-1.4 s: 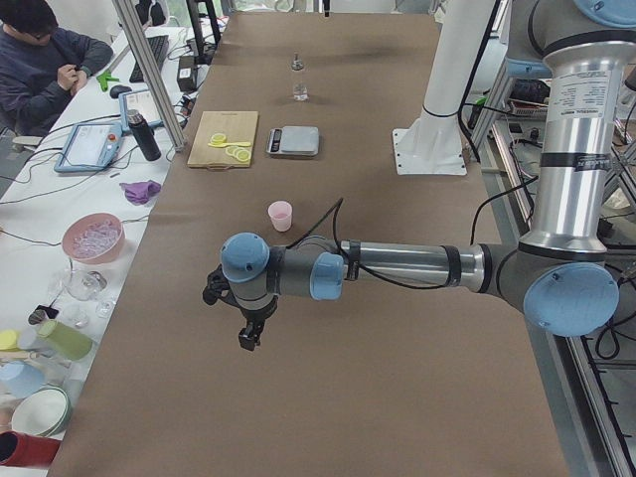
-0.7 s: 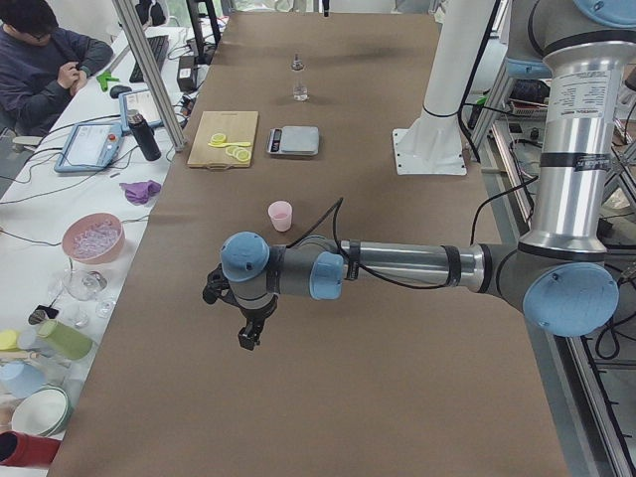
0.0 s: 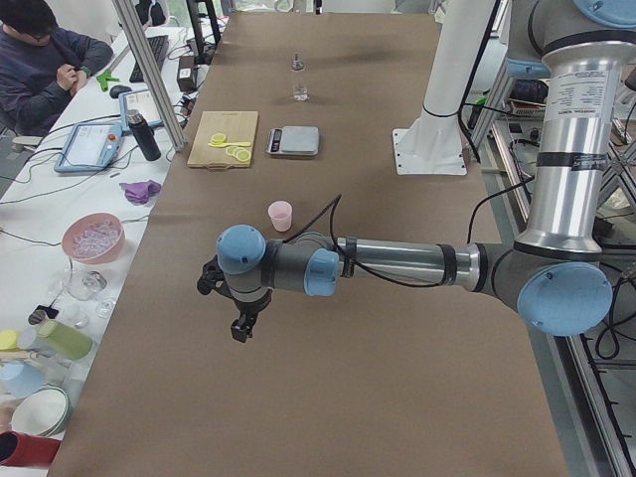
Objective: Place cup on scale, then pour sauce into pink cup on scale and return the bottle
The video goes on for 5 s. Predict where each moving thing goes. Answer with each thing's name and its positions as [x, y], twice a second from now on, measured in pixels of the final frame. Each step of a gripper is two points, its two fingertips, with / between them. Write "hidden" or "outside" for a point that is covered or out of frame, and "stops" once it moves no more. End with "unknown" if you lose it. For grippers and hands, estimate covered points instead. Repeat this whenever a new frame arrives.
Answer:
pink cup: [280, 216] [280, 216] [280, 216] [280, 216] [280, 216] [280, 216] [280, 214] [279, 207] [278, 199] [279, 186] [283, 163]
robot's left gripper: [246, 332]/[264, 300] [221, 303]/[243, 274] [230, 249]/[249, 223] [252, 231]/[265, 207] [266, 231]/[273, 211] [268, 231]/[273, 214] [271, 229]/[275, 214] [278, 219]/[278, 218] [277, 210]/[277, 209] [268, 184]/[268, 184] [275, 157]/[275, 156]

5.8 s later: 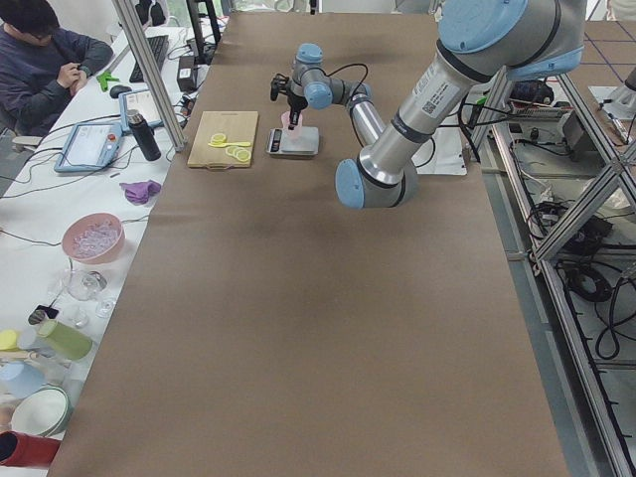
robot's left gripper: [290, 131]/[290, 130] [292, 131]/[292, 130] [291, 133]/[291, 132] [291, 133]/[291, 133] [291, 134]/[292, 132] [292, 134]/[294, 120] [287, 132]/[292, 115] [255, 171]/[266, 152] [237, 236]/[249, 212] [227, 303]/[245, 275] [244, 331]/[261, 299]
robot's right gripper: [313, 19]/[312, 10] [313, 19]/[312, 10] [313, 19]/[312, 10] [313, 19]/[312, 10] [313, 19]/[312, 10] [312, 19]/[311, 10] [310, 19]/[308, 10] [307, 18]/[303, 10] [304, 20]/[298, 12] [306, 26]/[297, 18] [314, 37]/[302, 31]

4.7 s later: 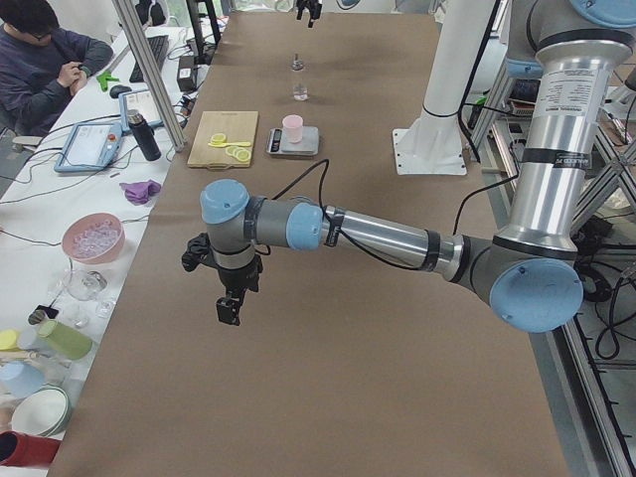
robot's left gripper: [234, 321]/[252, 290] [247, 333]/[264, 301] stops
robot's right gripper: [309, 31]/[299, 24] [318, 43]/[304, 37] [320, 58]/[306, 54] [314, 76]/[300, 70] [310, 85]/[296, 79] [310, 88]/[296, 82] [310, 90]/[296, 84] [309, 92]/[295, 85] stops

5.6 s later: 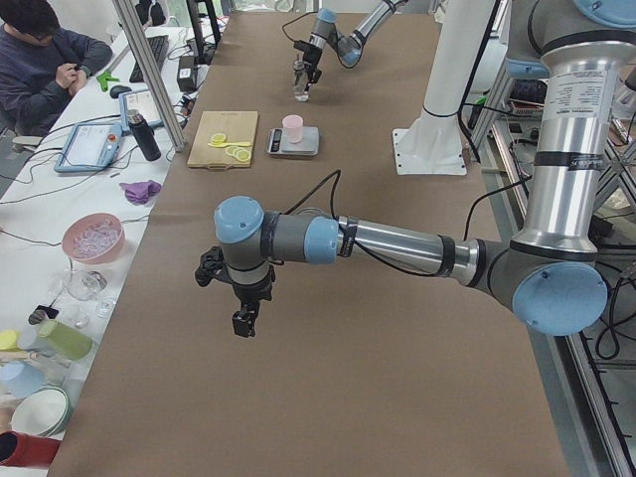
robot's left gripper: [251, 334]/[267, 301] [250, 334]/[267, 301] [251, 334]/[267, 302] [251, 334]/[267, 301] [251, 334]/[267, 302] [251, 334]/[267, 302] [254, 336]/[269, 304] [260, 339]/[274, 306] [263, 343]/[277, 310] [266, 346]/[279, 312] [269, 348]/[281, 314]

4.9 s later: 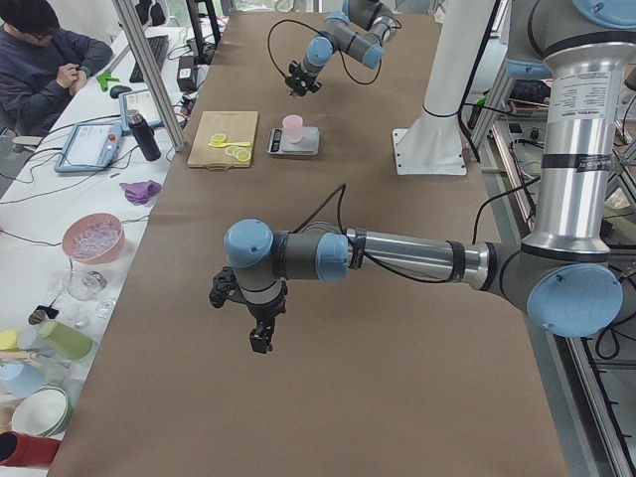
clear glass sauce bottle: [297, 85] [295, 91] [296, 94] [299, 96] [299, 96] [299, 96] [298, 96] [297, 90] [296, 82] [296, 74] [297, 66]
robot's right gripper: [306, 93]/[295, 83] [305, 94]/[293, 84] [308, 89]/[296, 80] [310, 87]/[297, 79] [310, 86]/[298, 77] [311, 85]/[298, 77] [309, 87]/[297, 79] [304, 94]/[292, 86] [303, 89]/[291, 79] [300, 84]/[289, 75] [298, 80]/[286, 72]

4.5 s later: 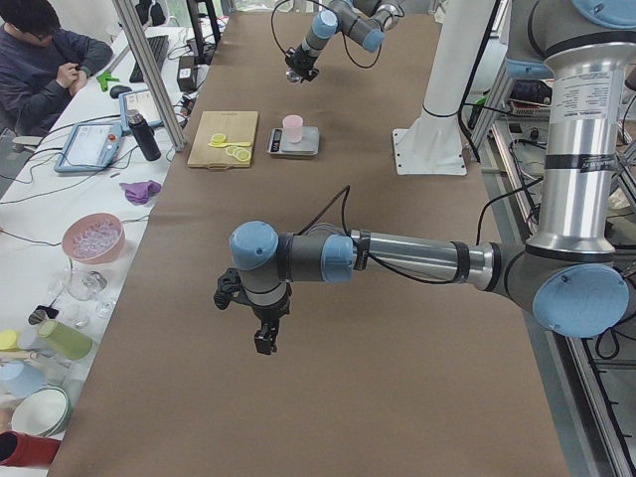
clear glass sauce bottle: [296, 75] [297, 67] [297, 59] [297, 58] [298, 62] [299, 66] stops

